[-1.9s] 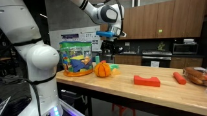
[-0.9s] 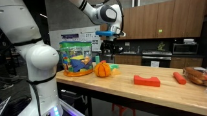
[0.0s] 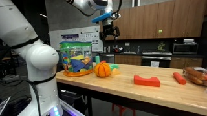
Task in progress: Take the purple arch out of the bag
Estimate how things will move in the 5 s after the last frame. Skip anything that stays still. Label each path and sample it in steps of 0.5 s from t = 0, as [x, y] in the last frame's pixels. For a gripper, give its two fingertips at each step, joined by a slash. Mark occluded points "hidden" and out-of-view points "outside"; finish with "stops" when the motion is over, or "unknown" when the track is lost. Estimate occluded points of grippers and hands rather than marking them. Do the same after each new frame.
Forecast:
gripper: [116, 44]/[105, 46] [111, 37]/[100, 40] [104, 33]/[95, 37] [97, 29]/[89, 34] [90, 31]/[82, 36] [85, 37]/[77, 40] [78, 43]/[69, 45] [83, 48]/[76, 49] [90, 53]/[83, 54] [90, 53]/[83, 54] [87, 50]/[80, 50]

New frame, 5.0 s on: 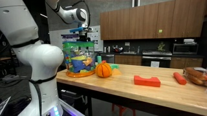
gripper: [87, 50]/[80, 50] [84, 49]/[76, 49] [83, 49]/[75, 50] [84, 50]/[76, 51] [84, 50]/[76, 50] [82, 52]/[74, 52] [81, 54]/[73, 54] [81, 55]/[73, 55] [80, 56]/[75, 56] [78, 56]/[77, 56] [78, 55]/[77, 55]

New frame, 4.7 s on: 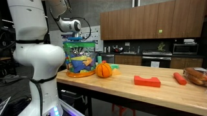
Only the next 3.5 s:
purple arch block: hidden [80, 54] [81, 46] [83, 39] [88, 35] [96, 37] [103, 40] [111, 44]
gripper: [78, 56]/[77, 56] [79, 54]/[77, 54] [79, 48]/[78, 48] [82, 39]/[81, 39] [87, 34]/[85, 35] [94, 36]/[93, 37] [105, 39]/[103, 39] [111, 44]/[110, 44]

